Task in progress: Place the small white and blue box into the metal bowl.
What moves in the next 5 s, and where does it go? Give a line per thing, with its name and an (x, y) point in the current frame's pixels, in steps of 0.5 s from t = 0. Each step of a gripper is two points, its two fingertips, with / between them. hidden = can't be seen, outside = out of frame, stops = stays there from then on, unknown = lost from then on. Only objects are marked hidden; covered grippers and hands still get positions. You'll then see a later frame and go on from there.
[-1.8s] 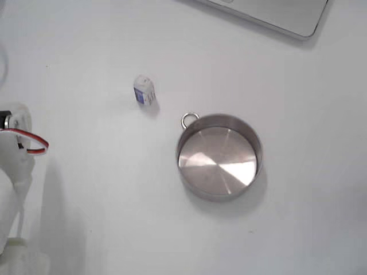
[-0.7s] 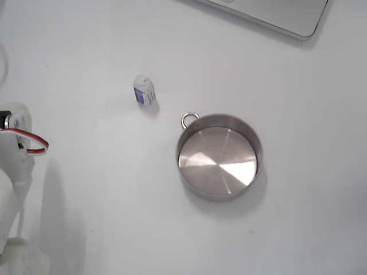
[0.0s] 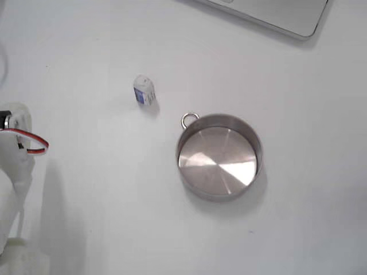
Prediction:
white robot gripper: outside outside outside (41, 94)/(47, 96) (85, 72)/(92, 73) (108, 87)/(114, 88) (110, 103)/(115, 106) (110, 116)/(115, 119) (117, 96)/(145, 106) (125, 79)/(170, 94) (127, 89)/(169, 102)

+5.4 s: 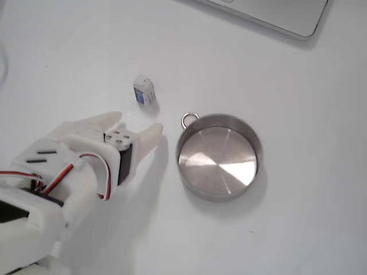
white robot gripper: (120, 114)/(161, 125) (125, 105)/(165, 116) (125, 92)/(165, 105) (127, 86)/(167, 98) (130, 79)/(169, 91) (131, 79)/(166, 90) (132, 78)/(162, 88) (136, 73)/(164, 82) (142, 75)/(167, 84) (145, 76)/(159, 81) (149, 74)/(161, 79)

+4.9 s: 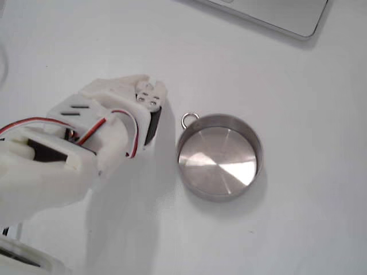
small white and blue box: (146, 92) (169, 93) (201, 116) (208, 147) (195, 154) stops
white robot gripper: (148, 77)/(161, 82) (174, 74)/(186, 82) (211, 97)/(222, 107) (228, 123)/(243, 137) (222, 105)/(236, 118) (184, 53)/(189, 56) (139, 12)/(146, 14) outside outside outside outside

